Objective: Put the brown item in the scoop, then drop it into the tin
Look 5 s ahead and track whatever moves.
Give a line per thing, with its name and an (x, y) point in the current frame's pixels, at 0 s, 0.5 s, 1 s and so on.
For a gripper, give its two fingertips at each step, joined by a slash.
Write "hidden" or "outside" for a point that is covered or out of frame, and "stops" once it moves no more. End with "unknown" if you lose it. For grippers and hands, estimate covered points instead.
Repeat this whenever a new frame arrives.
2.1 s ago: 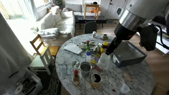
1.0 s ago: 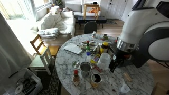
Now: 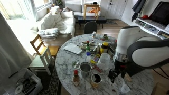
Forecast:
small brown item: (114, 91) (114, 91) (114, 91) (114, 91) (114, 91) (114, 91) (114, 89) (115, 87) (122, 88) (130, 89) (130, 88)
gripper: (122, 77)/(113, 81) (121, 85)/(111, 89) (119, 89)/(111, 91) (118, 90)/(112, 92) (116, 91)/(112, 92) (115, 91)/(113, 91) (115, 90)/(113, 91) (115, 86)/(113, 87) (123, 88)/(121, 88) (133, 89)/(131, 90) (130, 87)/(127, 88)

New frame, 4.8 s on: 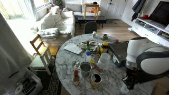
small brown item: (130, 89) (128, 87) (128, 88) (126, 89) (125, 89) (125, 89) (125, 89) (125, 89) (125, 89) (126, 91) hidden
gripper: (131, 88)/(129, 89) (129, 87)/(127, 87) (129, 88)/(126, 88) (130, 87)/(126, 88) (133, 82)/(122, 83) (131, 80)/(120, 78) (130, 82)/(121, 81) (129, 84)/(123, 83) (127, 84)/(124, 83) (126, 84)/(124, 84) (125, 83)/(123, 83)

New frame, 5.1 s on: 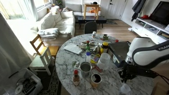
translucent plastic scoop: (125, 88) (116, 82) (108, 79) (105, 78) (102, 77) (98, 77) (96, 77) (91, 75) (91, 75) (90, 76) (92, 74)
gripper: (124, 82)/(122, 82) (115, 76)/(113, 75) (104, 71)/(103, 71) (104, 71)/(102, 71) (98, 69)/(97, 70) (95, 71)/(94, 71) (93, 71)/(92, 71) (89, 69)/(88, 69) (89, 68)/(88, 69) (87, 69)/(87, 70) (90, 68)/(89, 68)

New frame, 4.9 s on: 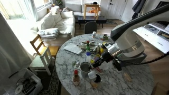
translucent plastic scoop: (92, 74) (92, 73) (92, 74) (92, 74) (92, 74) (92, 73) (93, 73) (93, 73) (93, 73) (95, 72) (100, 72)
gripper: (89, 68)/(89, 69) (90, 67)/(90, 68) (90, 68)/(90, 68) (90, 69)/(91, 70) (90, 68)/(90, 69) (92, 67)/(93, 67) (92, 67)/(93, 68) (93, 67)/(94, 68) (93, 67)/(95, 68) (94, 64)/(95, 65) (95, 61)/(95, 61)

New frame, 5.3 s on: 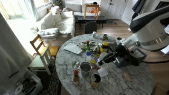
translucent plastic scoop: (102, 71) (110, 76) (117, 80) (117, 78) (124, 82) (132, 89) (131, 90) (128, 89) (125, 88) stops
gripper: (99, 64)/(99, 65) (109, 72)/(109, 73) (111, 73)/(111, 74) (113, 72)/(112, 73) (119, 75)/(118, 76) (129, 82)/(127, 82) (130, 84)/(128, 85) (126, 82)/(124, 82) (124, 81)/(122, 81) (124, 81)/(120, 82) (126, 75)/(116, 77)

